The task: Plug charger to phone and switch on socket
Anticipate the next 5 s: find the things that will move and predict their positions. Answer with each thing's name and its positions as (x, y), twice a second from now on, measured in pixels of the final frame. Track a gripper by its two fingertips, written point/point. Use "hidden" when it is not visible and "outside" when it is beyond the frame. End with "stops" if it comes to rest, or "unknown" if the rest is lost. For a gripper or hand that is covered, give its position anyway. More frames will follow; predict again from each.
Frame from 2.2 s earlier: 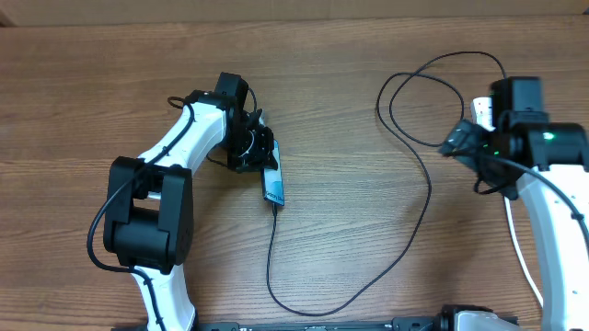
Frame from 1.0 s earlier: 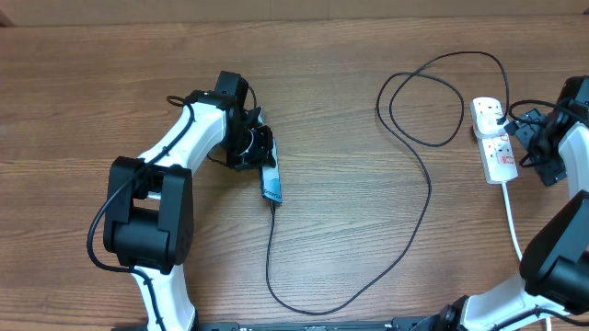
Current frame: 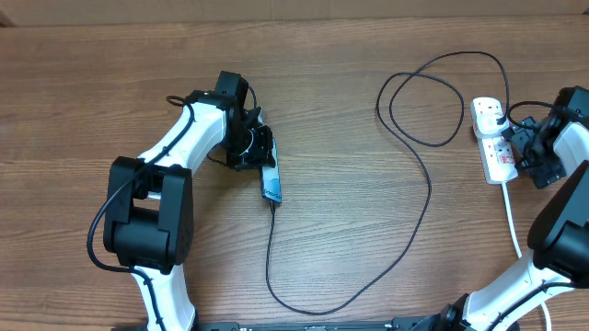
robot's right gripper: (511, 140)/(535, 175) (508, 137)/(533, 170) (506, 138)/(532, 171) (501, 143)/(528, 176) (506, 138)/(538, 171) (485, 147)/(521, 178) (492, 128)/(526, 158) (495, 121)/(529, 151) (496, 114)/(530, 144) (511, 89)/(550, 121) (512, 89)/(550, 121)

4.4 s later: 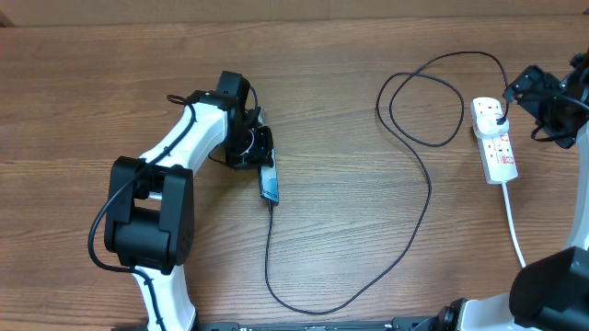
Galaxy smartphone: (268, 171) (272, 172) (276, 174) (275, 173) (272, 173) (278, 171) (283, 174) stops
robot's left gripper: (271, 164)/(271, 164) (276, 168)/(281, 167) (274, 169)/(281, 168) (273, 168)/(280, 167) (275, 168)/(276, 168) (267, 169)/(284, 166) (269, 169)/(281, 167) (275, 168)/(275, 168) (265, 165)/(266, 165) (232, 166)/(260, 156) (228, 168)/(265, 154)
robot's right gripper: (510, 90)/(548, 122) (512, 89)/(550, 121) (512, 89)/(550, 121) (512, 89)/(550, 121) (512, 89)/(550, 121) (512, 89)/(551, 121) (514, 88)/(552, 120) (515, 87)/(553, 120) (520, 83)/(560, 117) (524, 81)/(565, 115) (523, 78)/(565, 111)

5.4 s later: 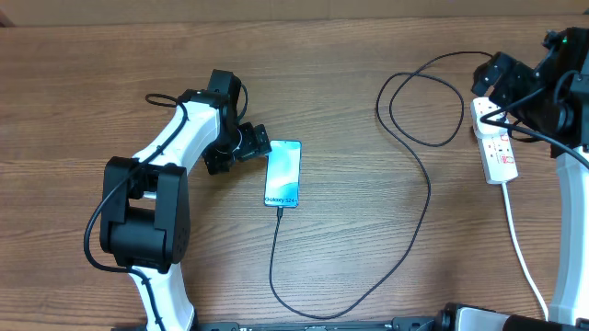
robot's left gripper: (229, 168)/(266, 153) (229, 168)/(266, 153) (229, 168)/(266, 153) (229, 168)/(266, 153) (226, 152)/(265, 137) (218, 134)/(259, 117) (213, 148)/(254, 134) (219, 173)/(256, 163) (213, 179)/(251, 177) (206, 195)/(244, 195) (195, 209)/(235, 206)

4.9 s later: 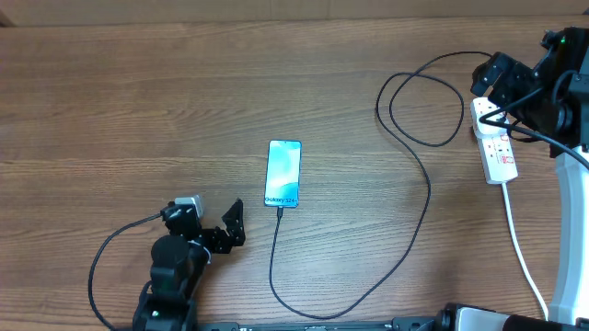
robot's left gripper: (200, 204)/(239, 203) (182, 196)/(227, 198) (170, 192)/(219, 197) stops

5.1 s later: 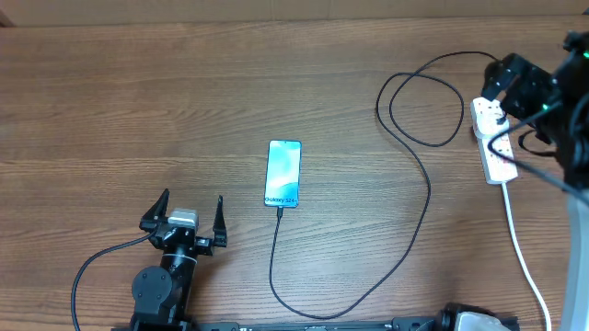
robot's right gripper: (492, 70)/(541, 96) (507, 72)/(559, 99) (507, 74)/(558, 101) (471, 78)/(524, 98) (445, 107)/(494, 125) (438, 131)/(486, 148) (434, 143)/(481, 160) (438, 143)/(485, 160) (438, 143)/(485, 160) (437, 148)/(484, 164) (425, 189)/(470, 205)

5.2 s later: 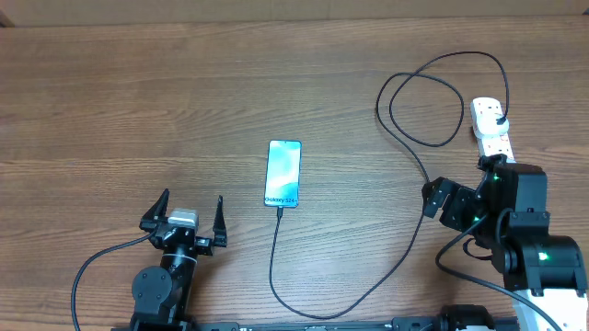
robot's right gripper: (426, 189)/(471, 205) (427, 188)/(472, 205) (426, 190)/(472, 205) (421, 204)/(465, 219) (418, 208)/(461, 222) (420, 206)/(463, 219) (419, 207)/(462, 220) (431, 159)/(475, 168) (451, 148)/(499, 150) (451, 157)/(499, 156) (462, 170)/(513, 163)

